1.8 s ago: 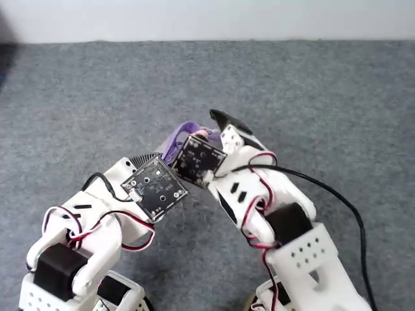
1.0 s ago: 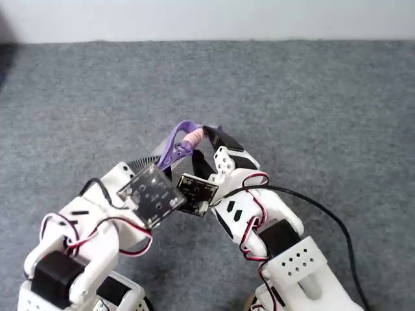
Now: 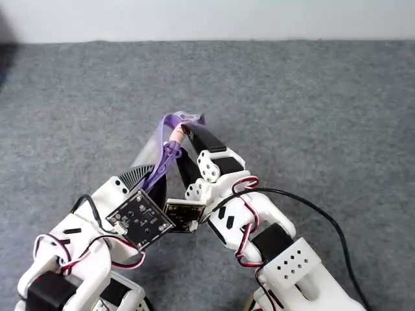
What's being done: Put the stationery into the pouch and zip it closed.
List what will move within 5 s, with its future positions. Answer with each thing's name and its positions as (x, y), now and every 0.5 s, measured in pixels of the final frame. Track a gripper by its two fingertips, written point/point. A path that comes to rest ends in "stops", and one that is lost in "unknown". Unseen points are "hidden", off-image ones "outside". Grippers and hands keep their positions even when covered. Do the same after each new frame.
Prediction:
purple-trimmed mesh zipper pouch: (154, 159) (162, 164) stops
right gripper: (179, 148)/(182, 124) (190, 157)/(193, 152) (215, 162)/(219, 157) (200, 148)/(216, 117) (195, 159)/(205, 129) (202, 178)/(212, 149) (206, 169)/(219, 141) (213, 182)/(229, 149) (219, 195)/(239, 158) (218, 208)/(240, 168) (189, 216)/(212, 179)

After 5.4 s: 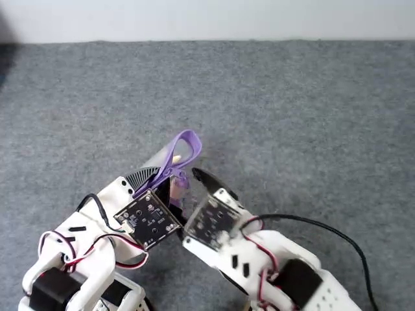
purple-trimmed mesh zipper pouch: (162, 165) (162, 165) (160, 164) (156, 162) (154, 160) stops
pale yellow pen: (152, 183) (152, 183) (151, 182) (146, 179) (144, 177) stops
left gripper: (161, 167)/(169, 175) (161, 167)/(170, 175) (159, 166)/(168, 174) (153, 164)/(162, 171) (150, 162)/(159, 170) stops
right gripper: (169, 205)/(193, 168) (181, 188)/(194, 167) (197, 172)/(204, 161) (219, 156)/(224, 150) (212, 166)/(220, 154) (186, 191)/(200, 168) (170, 196)/(183, 174) (164, 187)/(173, 173) (166, 182)/(176, 167) (174, 176)/(178, 167) (170, 176)/(176, 163)

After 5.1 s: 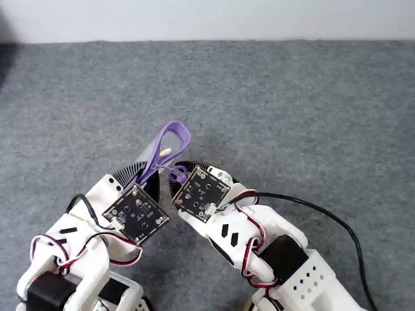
purple-trimmed mesh zipper pouch: (152, 159) (152, 159) (152, 159) (152, 159) (152, 159) (155, 160) (159, 162) (163, 164) (170, 160) (181, 139) (187, 139)
pale yellow pen: (143, 176) (143, 176) (143, 176) (143, 176) (143, 176) (145, 177) hidden hidden hidden (184, 163) (188, 168)
left gripper: (148, 161)/(158, 169) (148, 161)/(158, 169) (148, 161)/(158, 169) (148, 161)/(158, 169) (148, 161)/(158, 169) (152, 161)/(160, 169) (155, 162)/(164, 169) (158, 162)/(166, 169) (148, 162)/(162, 174) (137, 158)/(170, 185) (109, 150)/(154, 172)
right gripper: (169, 176)/(175, 163) (169, 181)/(175, 171) (168, 183)/(176, 169) (167, 184)/(177, 167) (167, 185)/(175, 170) (179, 167)/(186, 156) (197, 147)/(203, 140) (213, 136)/(217, 131) (231, 134)/(236, 129) (245, 131)/(249, 125) (259, 138)/(273, 125)

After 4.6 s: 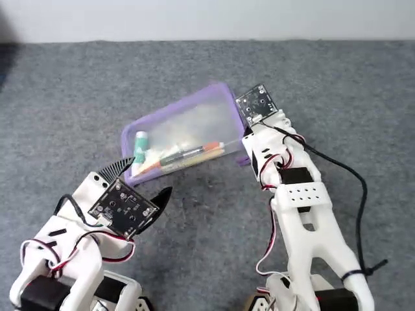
orange and black marker: (182, 156) (187, 163) stops
pale yellow pen: (184, 163) (189, 170) stops
left gripper: (135, 157)/(172, 187) (103, 148)/(150, 168) (103, 165)/(126, 173) (110, 184)/(115, 185) (123, 192)/(127, 193) (136, 208)/(140, 209) (124, 208)/(127, 209) (119, 207)/(123, 208) stops
right gripper: (247, 130)/(252, 124) (262, 141)/(279, 126) (272, 164)/(282, 158) (274, 188)/(279, 186) (269, 203)/(273, 201) (264, 224)/(268, 223) (263, 229)/(267, 227) stops

